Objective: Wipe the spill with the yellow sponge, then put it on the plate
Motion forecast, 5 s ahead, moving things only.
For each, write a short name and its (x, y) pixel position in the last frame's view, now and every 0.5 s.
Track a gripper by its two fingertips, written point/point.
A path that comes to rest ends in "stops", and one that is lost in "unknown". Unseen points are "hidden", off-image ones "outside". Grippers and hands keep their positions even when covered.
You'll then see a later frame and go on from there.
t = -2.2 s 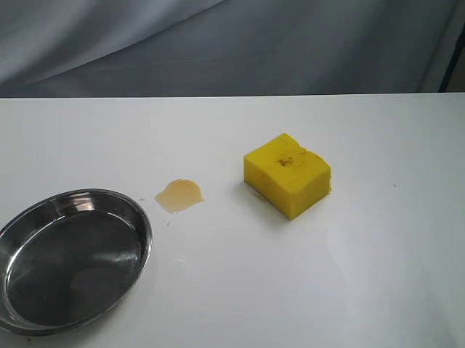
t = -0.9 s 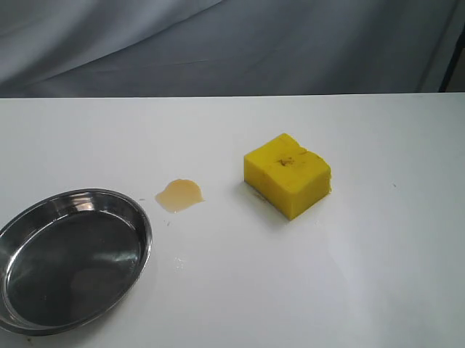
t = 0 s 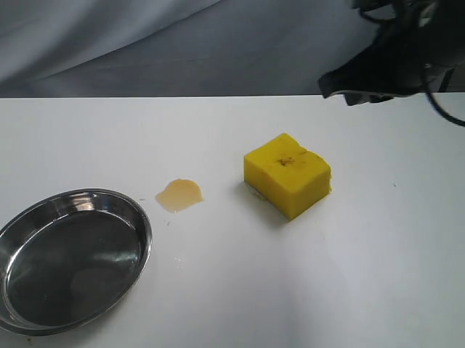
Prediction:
yellow sponge: (287, 175) (287, 175) (288, 178) (288, 142) (249, 160) (210, 178) (202, 182) (218, 175) (180, 193) (248, 170) (209, 196)
round steel plate: (72, 262) (72, 262) (72, 262) (72, 262) (72, 262) (72, 262) (72, 262) (69, 264) (57, 273) stops
robot's right gripper: (348, 97)/(352, 96) (283, 141)/(307, 133) (284, 169)/(296, 164) (290, 133)/(292, 133) (228, 135)/(229, 134) (188, 176)/(189, 175) (214, 171)/(215, 170) (232, 166)/(233, 165) (171, 188)/(172, 187) (265, 159)/(266, 158) (195, 206)/(195, 205)

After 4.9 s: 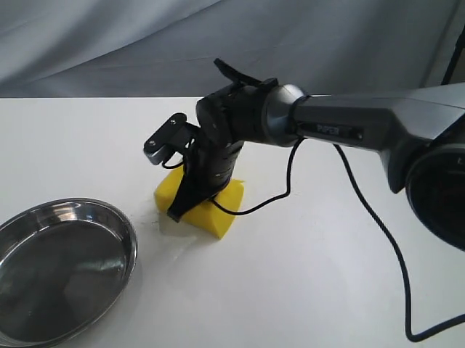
yellow sponge: (199, 199) (249, 187) (331, 176) (213, 195) (167, 198) (194, 178) (268, 154) (209, 186) (271, 186) (325, 191) (203, 208)
robot's right gripper: (203, 200)/(203, 199) (251, 188)/(252, 188) (334, 177)/(335, 177) (218, 195)/(218, 194) (170, 198)/(170, 198) (198, 177)/(199, 176) (275, 159)/(275, 159) (216, 186)/(217, 185) (278, 185)/(279, 185) (339, 192)/(340, 192) (206, 204)/(207, 203)

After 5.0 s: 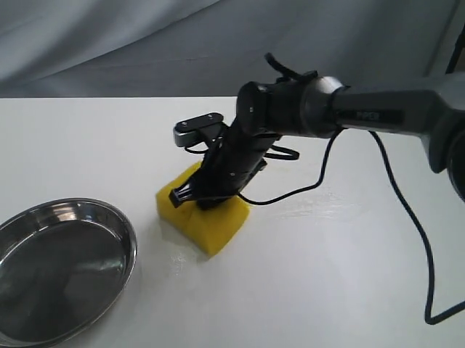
yellow sponge: (203, 208) (107, 144) (49, 264) (57, 269) (65, 273) stops
robot's right gripper: (206, 204)/(207, 203) (117, 136)/(117, 136) (45, 251)/(46, 250) (58, 261)/(63, 256) (56, 251)/(56, 251) (145, 152)/(145, 152) (323, 101)/(323, 101) outside outside stops

